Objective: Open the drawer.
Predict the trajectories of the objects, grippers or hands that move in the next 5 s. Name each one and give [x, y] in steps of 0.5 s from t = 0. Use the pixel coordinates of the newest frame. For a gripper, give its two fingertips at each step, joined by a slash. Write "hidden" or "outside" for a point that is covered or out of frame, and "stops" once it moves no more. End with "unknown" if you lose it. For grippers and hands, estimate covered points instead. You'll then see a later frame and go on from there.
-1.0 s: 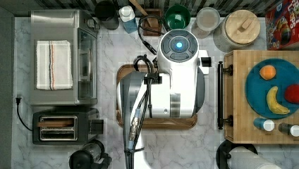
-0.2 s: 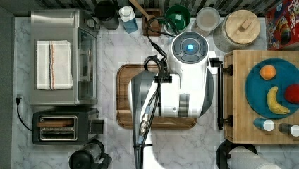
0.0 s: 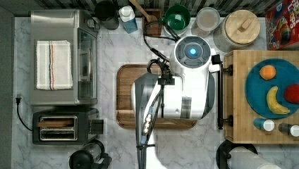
wooden drawer with black handle: [261, 96] [261, 96] [261, 96] [261, 96] [261, 96] [261, 96] [261, 96] [261, 96] [261, 96] [261, 96] [254, 96]
gripper: [194, 82]/[173, 70] [210, 85]/[187, 83] [221, 86]/[198, 86] [231, 83]/[208, 85] [234, 85]/[212, 87] [229, 86]/[209, 88] [229, 87]/[209, 89] [229, 87]/[209, 89] [229, 89]/[210, 89] [228, 89]/[208, 88] [223, 89]/[203, 87]

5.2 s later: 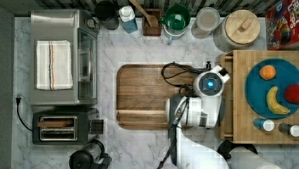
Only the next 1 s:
wooden drawer with black handle: [251, 96] [231, 96] [221, 96]
gripper: [215, 88]/[196, 88] [192, 87]/[173, 88] [182, 87]/[163, 88]

